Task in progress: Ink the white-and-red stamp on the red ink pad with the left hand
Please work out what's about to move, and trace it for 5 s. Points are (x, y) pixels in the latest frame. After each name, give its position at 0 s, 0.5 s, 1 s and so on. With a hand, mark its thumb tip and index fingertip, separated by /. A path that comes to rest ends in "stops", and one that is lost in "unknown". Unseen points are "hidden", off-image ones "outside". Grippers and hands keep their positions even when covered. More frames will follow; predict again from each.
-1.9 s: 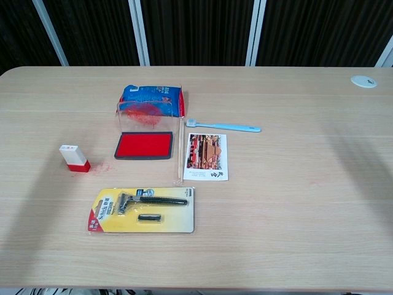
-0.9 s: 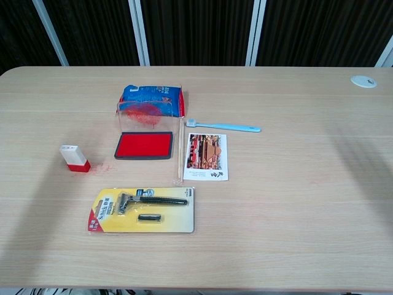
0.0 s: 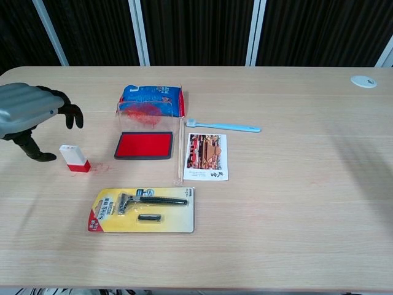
white-and-red stamp: (75, 159) (75, 159) (75, 159) (75, 160) (74, 156) (82, 138) (103, 121) (121, 126) (127, 130) (131, 134) (130, 135)
left robot hand: (55, 157)/(80, 127) (66, 159)/(83, 140) (66, 165)/(79, 149) (68, 163)/(79, 152) (69, 156)/(78, 147) (77, 138)/(85, 129) (98, 121)/(106, 112) (118, 126)/(125, 115) (126, 130)/(132, 120) (129, 135)/(136, 124) (129, 138)/(137, 127)

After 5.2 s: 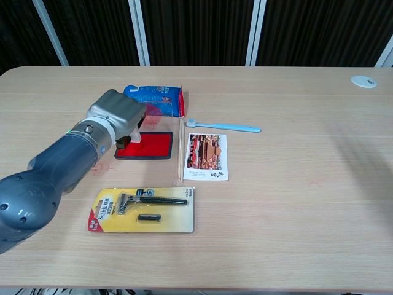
white-and-red stamp: (130, 136) (130, 136) (128, 136) (128, 136) (127, 133) (109, 132) (81, 141) (79, 150) (82, 154) stops
left robot hand: (129, 139)/(137, 128) (129, 138)/(136, 127) (127, 138)/(134, 127) (127, 139)/(134, 129) (125, 135)/(133, 125) (106, 133)/(114, 122) (78, 143)/(86, 133) (76, 152)/(84, 141) (79, 155)/(87, 145) (77, 155)/(85, 144) (75, 157)/(89, 134)

